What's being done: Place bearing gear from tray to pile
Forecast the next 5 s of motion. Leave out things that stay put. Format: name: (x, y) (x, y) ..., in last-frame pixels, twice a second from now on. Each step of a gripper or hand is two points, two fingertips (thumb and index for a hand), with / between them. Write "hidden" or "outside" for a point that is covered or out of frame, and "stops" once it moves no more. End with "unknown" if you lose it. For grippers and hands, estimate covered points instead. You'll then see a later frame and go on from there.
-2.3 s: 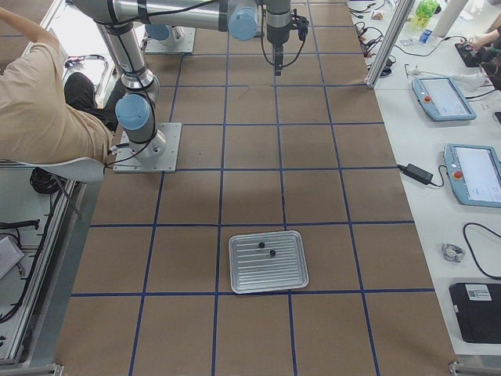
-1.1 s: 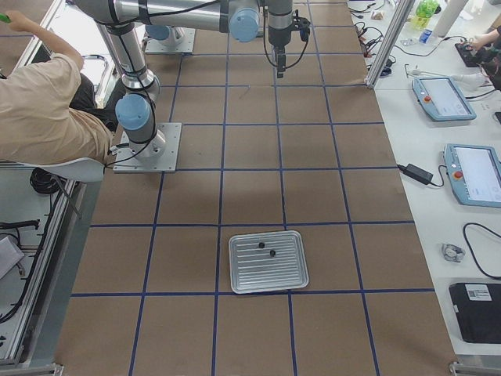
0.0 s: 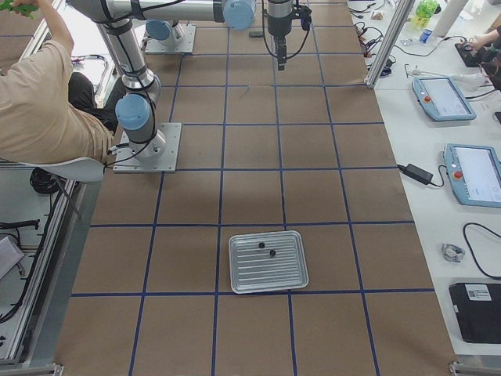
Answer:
green-handled reacher tool: (14, 7) (25, 13) (23, 11) (24, 8) (27, 4) hidden hidden hidden hidden hidden hidden
hand on the left: (16, 3)/(21, 11) (33, 7)/(39, 17) (30, 5)/(35, 13) outside outside outside outside outside outside outside outside
robot's right gripper: (279, 55)/(281, 71) (277, 51)/(278, 67) (276, 59)/(277, 75) (276, 86)/(280, 104) (275, 131)/(282, 153) (273, 187)/(279, 211) (274, 230)/(281, 254) (272, 237)/(278, 260) (271, 240)/(276, 260) (271, 242)/(275, 260) (271, 247)/(274, 256)

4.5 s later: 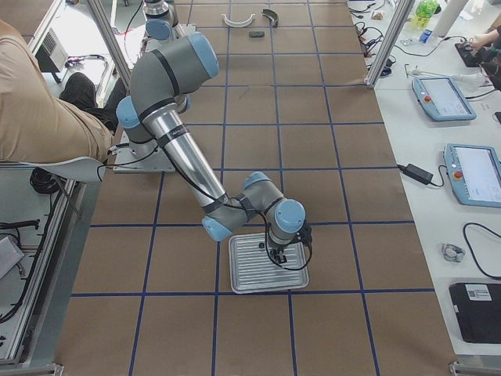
small black bearing gear: (272, 253) (272, 253) (272, 253) hidden hidden hidden (281, 88) (269, 81) (264, 78) (264, 78) hidden
robot's left gripper: outside outside outside outside outside outside outside outside outside outside (267, 17)/(268, 27)
robot's right gripper: (271, 242)/(275, 259) (272, 247)/(274, 256) (271, 250)/(273, 256) (281, 224)/(283, 230) (298, 162)/(300, 167) (294, 104)/(294, 108) (281, 84)/(281, 87) (265, 76)/(264, 80) (267, 71)/(266, 81) (283, 80)/(285, 94) (284, 100)/(289, 116)

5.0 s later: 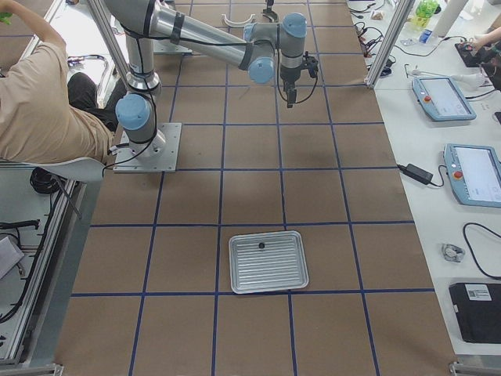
small black bearing gear: hidden hidden hidden (264, 78) (264, 78) (264, 78) (264, 78) (265, 76) (264, 57) (262, 38) (261, 26)
green-handled reacher tool: (5, 17) hidden hidden hidden hidden hidden hidden hidden hidden hidden (38, 22)
hand on the left: (0, 9)/(2, 17) outside outside outside outside outside outside outside outside outside (55, 14)/(62, 24)
robot's left gripper: (267, 14)/(268, 23) (268, 43)/(269, 53) (268, 63)/(269, 75) (266, 70)/(267, 81) (263, 72)/(263, 83) (262, 75)/(263, 86) (263, 78)/(263, 84) (266, 76)/(266, 79) (269, 53)/(269, 56) (266, 28)/(266, 30) (259, 26)/(259, 29)
robot's right gripper: (285, 98)/(289, 113) (273, 132)/(281, 151) (255, 197)/(263, 220) (257, 227)/(265, 250) (260, 236)/(267, 256) (261, 241)/(266, 254) (260, 242)/(264, 252) (260, 244)/(262, 251) (260, 243)/(262, 249) (269, 209)/(271, 215) (287, 152)/(289, 157)

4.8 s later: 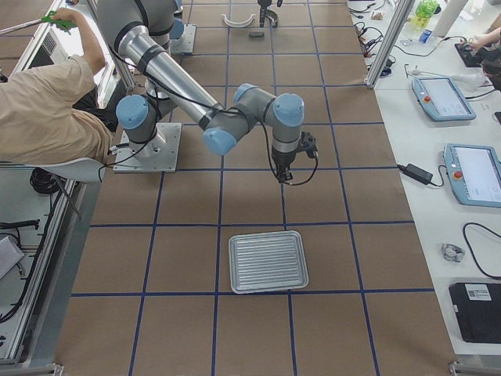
small black bearing gear: hidden hidden (273, 83) (268, 83) (264, 82) (262, 82) (262, 82) (262, 82) (262, 82) (262, 82) hidden
green-handled reacher tool: (38, 23) (40, 21) (42, 19) (33, 19) (25, 19) hidden hidden hidden hidden (16, 12) hidden
hand on the left: (52, 16)/(60, 25) (59, 12)/(66, 22) (64, 10)/(70, 19) (49, 13)/(56, 23) (35, 17)/(41, 27) outside outside outside outside (27, 21)/(31, 17) (55, 56)/(53, 57)
robot's left gripper: (260, 26)/(260, 28) (256, 27)/(256, 30) (252, 29)/(252, 31) (253, 24)/(253, 31) (264, 19)/(262, 29) (269, 26)/(269, 35) (270, 46)/(270, 57) (266, 70)/(267, 82) (263, 77)/(263, 88) (263, 83)/(263, 86) (267, 72)/(267, 75)
robot's right gripper: (281, 174)/(283, 179) (288, 118)/(288, 122) (274, 82)/(273, 86) (266, 80)/(265, 83) (261, 80)/(259, 84) (271, 75)/(268, 87) (282, 83)/(284, 98) (273, 56)/(276, 71) (265, 52)/(268, 67) stops

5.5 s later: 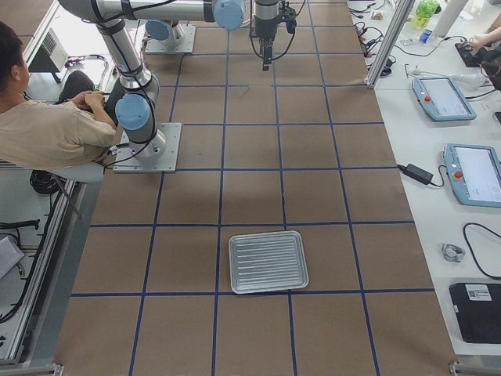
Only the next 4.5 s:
hand on the left: (86, 93)/(78, 100) (87, 95)/(79, 102) (90, 96)/(84, 105) (93, 96)/(90, 107) stops
robot's left gripper: (270, 45)/(269, 47) (268, 27)/(267, 30) (266, 24)/(265, 26) (265, 26)/(265, 28) (267, 21)/(265, 27) (269, 8)/(267, 16) outside outside outside outside

